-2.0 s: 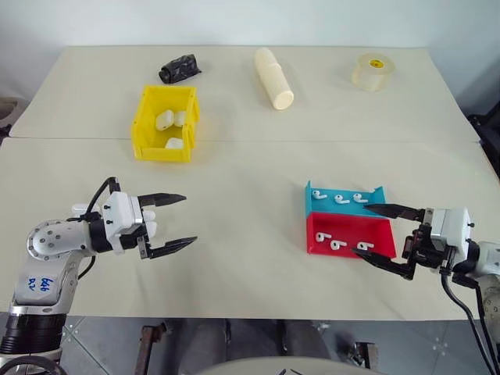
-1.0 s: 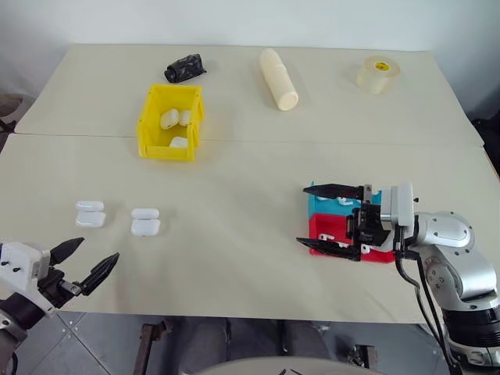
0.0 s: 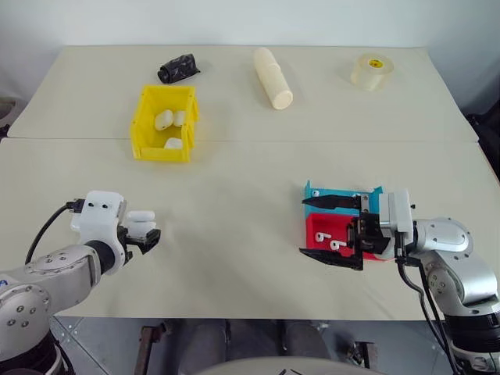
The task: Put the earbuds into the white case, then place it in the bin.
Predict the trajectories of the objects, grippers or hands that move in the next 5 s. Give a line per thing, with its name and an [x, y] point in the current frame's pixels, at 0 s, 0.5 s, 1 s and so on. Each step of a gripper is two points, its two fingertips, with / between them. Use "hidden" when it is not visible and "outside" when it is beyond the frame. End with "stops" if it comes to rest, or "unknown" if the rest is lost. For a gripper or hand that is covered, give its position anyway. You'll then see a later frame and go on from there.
white earbud charging case: [141, 224] [150, 213] [180, 198] [253, 231] [292, 255] [293, 247] [296, 243] [298, 241] [297, 239] [296, 240] [291, 226]
white earbud: hidden hidden hidden [371, 250] [368, 248] [370, 249] [371, 249] [371, 249] [368, 249] [365, 237] [335, 186]
left gripper: [127, 228]/[159, 230] [137, 217]/[168, 220] [168, 199]/[195, 210] [251, 214]/[260, 254] [298, 236]/[294, 279] [297, 228]/[297, 271] [298, 223]/[300, 267] [299, 222]/[302, 266] [298, 220]/[302, 264] [298, 220]/[301, 265] [290, 208]/[296, 250]
right gripper: [302, 202]/[298, 250] [303, 200]/[297, 248] [317, 198]/[307, 245] [373, 215]/[355, 255] [437, 253]/[409, 286] [403, 243]/[385, 273] [378, 237]/[367, 264] [372, 241]/[369, 259] [367, 244]/[365, 253] [363, 233]/[362, 240] [333, 179]/[327, 191]

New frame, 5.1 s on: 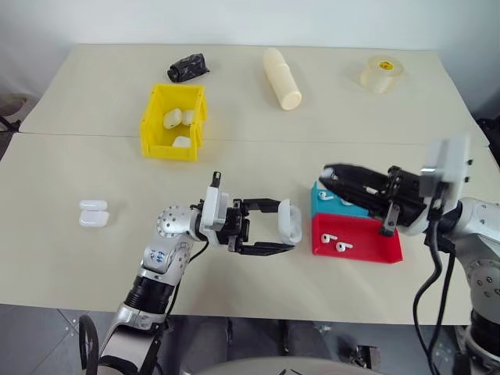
white earbud charging case: [290, 223] [294, 199] [288, 195] [283, 207] [286, 213] [281, 215] [271, 232] [276, 236] [279, 234] stops
white earbud: [327, 174] [314, 159] [301, 177] [292, 189] [294, 198] [288, 206] [277, 222] [282, 226] [285, 224] stops
left gripper: [288, 205]/[295, 247] [292, 186]/[302, 225] [285, 184]/[297, 224] [281, 194]/[293, 235] [284, 199]/[294, 243] [279, 199]/[288, 244] [269, 213]/[278, 257] [275, 217]/[283, 261] [278, 215]/[287, 259] stops
right gripper: [326, 166]/[319, 179] [314, 150]/[305, 162] [300, 168]/[292, 179] [292, 181]/[283, 192] [299, 187]/[285, 208] [330, 190]/[304, 235] [408, 206]/[383, 240] [380, 177]/[366, 208] [368, 185]/[362, 207] [363, 189]/[361, 206] [361, 191]/[360, 204]

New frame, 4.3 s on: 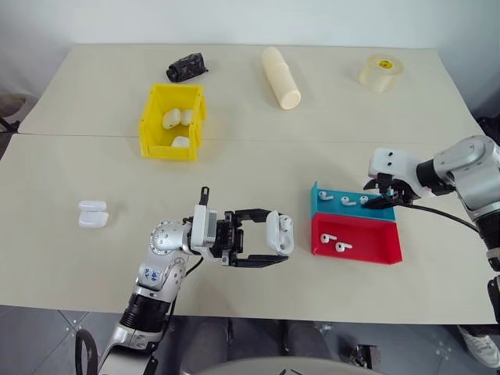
white earbud charging case: [280, 233] [280, 234] [280, 235] [283, 226] [290, 205] [293, 195] [293, 193] [285, 201] [283, 210] [284, 206] [196, 163]
white earbud: [286, 223] [286, 224] [286, 225] [289, 217] [295, 196] [297, 185] [298, 184] [291, 194] hidden hidden hidden
white earbud: [366, 201] [365, 199] [364, 198] [351, 192] [319, 181] [304, 186] [301, 198] [292, 208] hidden hidden hidden
left gripper: [280, 215]/[289, 258] [280, 215]/[289, 258] [280, 215]/[288, 259] [282, 208]/[293, 250] [287, 191]/[300, 229] [290, 183]/[304, 219] [290, 182]/[303, 218] [284, 189]/[290, 222] [283, 195]/[284, 226] [284, 191]/[287, 224] [186, 159]/[209, 171]
right gripper: [363, 188]/[361, 206] [362, 190]/[360, 205] [361, 192]/[359, 203] [349, 187]/[345, 197] [318, 174]/[312, 186] [305, 180]/[298, 191] [305, 189]/[294, 206] [302, 195]/[295, 207] [294, 205]/[292, 209] [307, 216]/[305, 220] [331, 195]/[317, 224]

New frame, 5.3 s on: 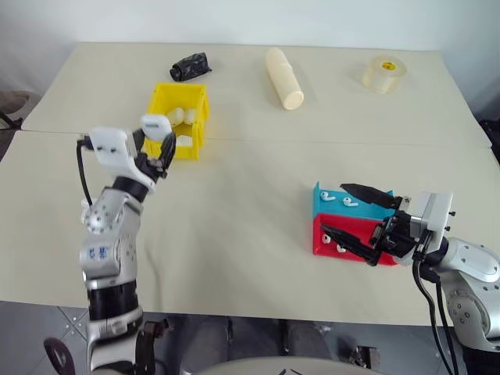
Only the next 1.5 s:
white earbud charging case: [156, 127] [164, 129] [172, 130] [178, 130]
left gripper: [143, 129]/[173, 133] [153, 147]/[179, 163] [164, 165]/[184, 194] [170, 184]/[184, 218]

